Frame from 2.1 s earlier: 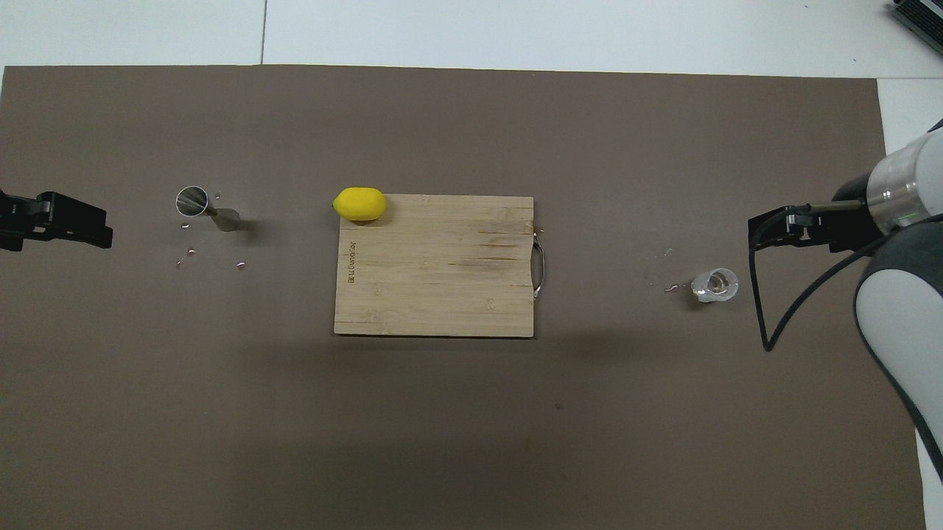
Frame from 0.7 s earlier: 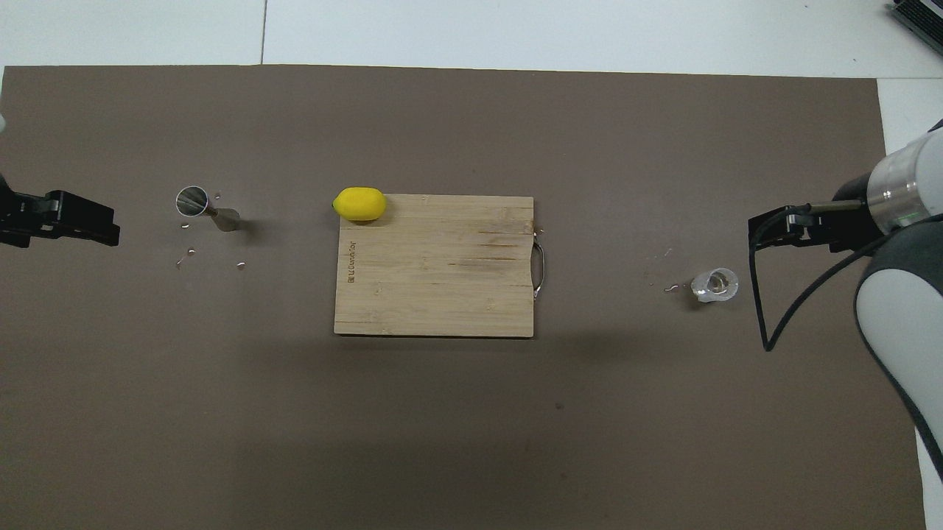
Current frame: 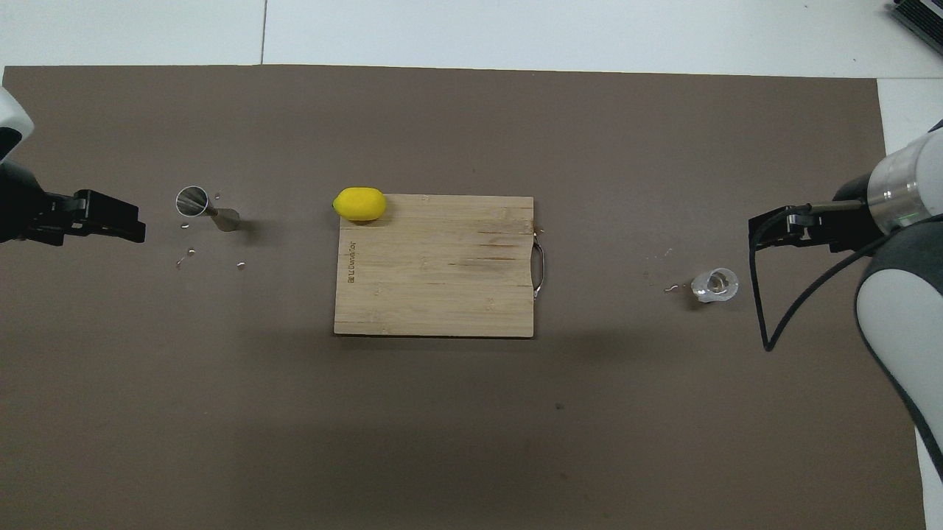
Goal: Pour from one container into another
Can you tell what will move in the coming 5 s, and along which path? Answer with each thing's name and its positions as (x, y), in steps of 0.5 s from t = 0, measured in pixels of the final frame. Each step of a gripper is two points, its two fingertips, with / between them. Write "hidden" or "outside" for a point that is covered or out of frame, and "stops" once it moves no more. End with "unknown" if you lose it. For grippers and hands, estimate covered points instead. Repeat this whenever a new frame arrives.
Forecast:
metal jigger: (208, 209) (208, 209) (208, 209) (208, 209) (208, 209) (208, 209) (208, 209) (208, 209) (208, 209) (208, 208) (238, 201)
robot's left gripper: (134, 231)/(57, 235) (146, 202)/(96, 224) (126, 194)/(111, 247) (126, 180)/(143, 234) (148, 177)/(170, 226) (162, 180)/(183, 228) (170, 173)/(192, 223) (176, 170)/(199, 220) (182, 174)/(201, 217) (192, 182)/(204, 209) (213, 172)/(223, 201)

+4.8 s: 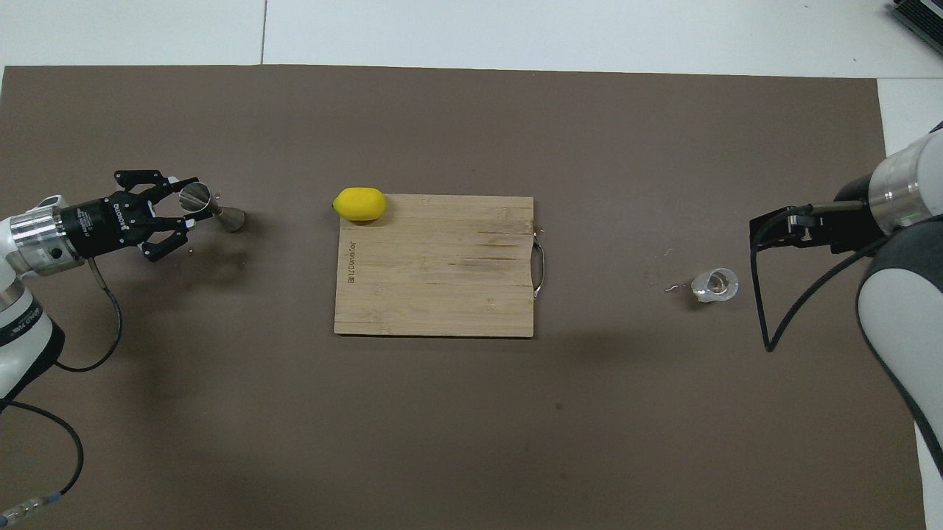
metal jigger: (211, 208) (286, 190) (377, 178) (451, 186) (478, 199) (487, 213) (494, 225) (494, 231) stops
robot's left gripper: (197, 181)/(208, 208) (273, 155)/(280, 187) (366, 142)/(374, 174) (460, 158)/(475, 186) (470, 169)/(487, 195) (489, 194)/(506, 219) (490, 198)/(506, 223) (478, 188)/(505, 234) (473, 176)/(499, 229) (469, 185)/(486, 249) (353, 164)/(350, 227)
robot's right gripper: (832, 243)/(756, 242) (834, 243)/(758, 242) (835, 243)/(759, 241) (837, 244)/(761, 240) (837, 259)/(766, 226) (823, 269)/(778, 216) (776, 271)/(755, 215) (763, 290)/(752, 235) (753, 304)/(745, 251) (738, 310)/(732, 259) (727, 312)/(721, 263)

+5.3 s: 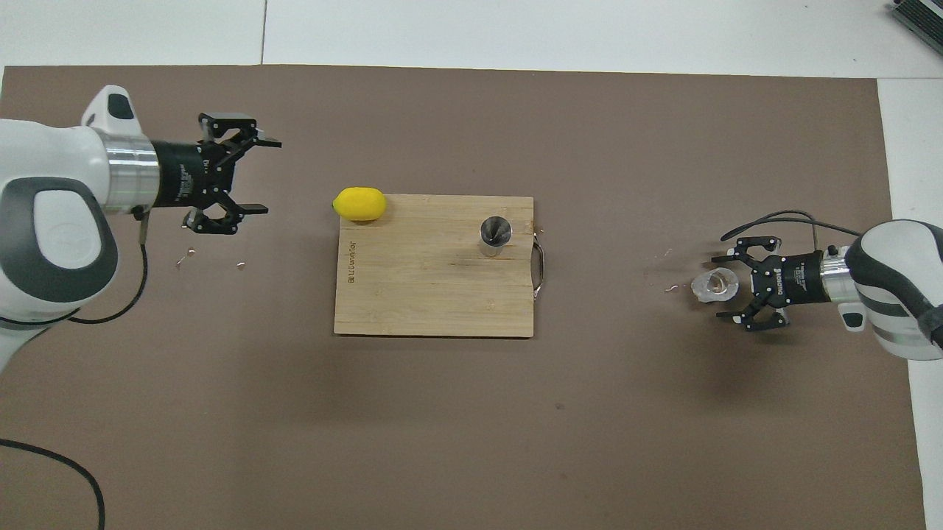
small clear glass: (715, 286) (714, 286) (714, 285) (707, 264) (667, 229) (613, 202) (568, 195) (536, 203) (522, 211) stops
robot's left gripper: (273, 142)/(263, 203) (188, 138)/(155, 191) (161, 174)/(95, 193) (111, 221)/(30, 222) (102, 220)/(24, 226) (120, 222)/(42, 225) (110, 229)/(29, 231) (94, 230)/(10, 234) (93, 231)/(9, 235) (99, 236)/(16, 239) (96, 237)/(13, 241)
robot's right gripper: (718, 312)/(713, 262) (712, 310)/(707, 266) (706, 301)/(703, 275) (700, 281)/(698, 252) (657, 246)/(658, 216) (606, 221)/(609, 190) (570, 219)/(572, 189) (541, 220)/(541, 189) (531, 227)/(528, 196) stops

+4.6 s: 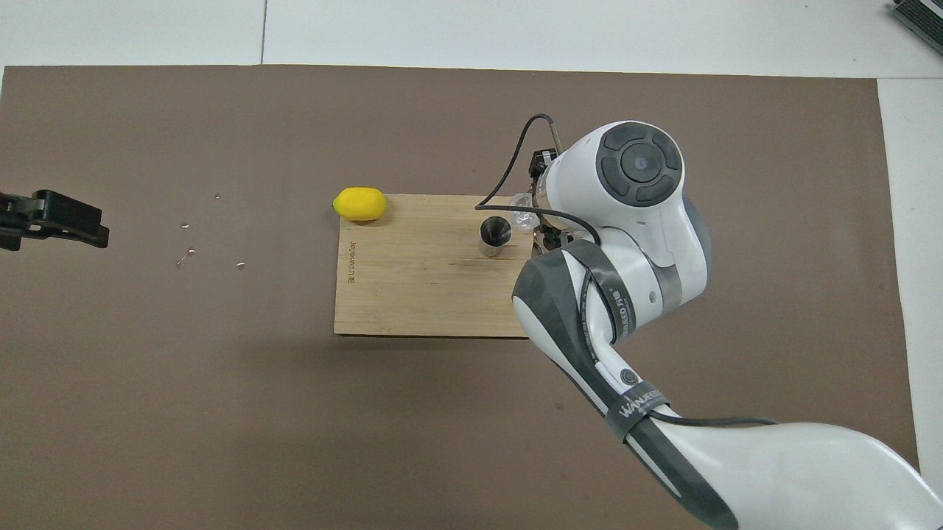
small clear glass: (526, 212) (518, 217) (514, 219) (515, 217) (517, 211) (532, 199) (576, 187) (648, 206) (717, 233) (746, 261) (733, 267)
robot's right gripper: (541, 224)/(534, 194) (538, 224)/(529, 194) (537, 223)/(528, 193) (532, 226)/(522, 196) (533, 221)/(525, 191) (541, 215)/(538, 184) (577, 207)/(579, 176) (645, 225)/(645, 196) (711, 249)/(709, 221) (740, 274)/(736, 247) (725, 281)/(722, 255)

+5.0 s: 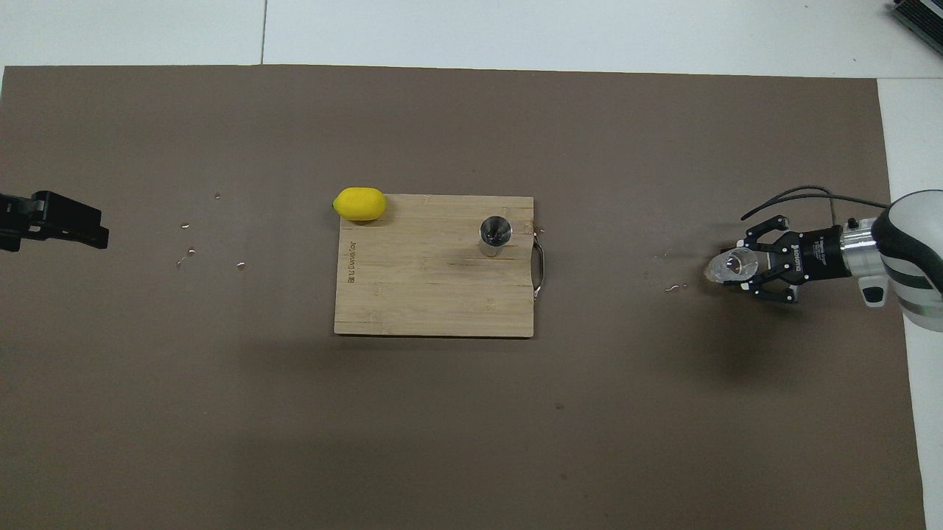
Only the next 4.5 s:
robot's right gripper: (725, 281)/(722, 254) (733, 286)/(731, 259) (752, 290)/(750, 238) (760, 307)/(727, 262) (747, 297)/(692, 278) (769, 242)/(705, 225) (855, 229)/(774, 211) (858, 256)/(776, 242) (854, 261)/(773, 246) (848, 260)/(768, 245)

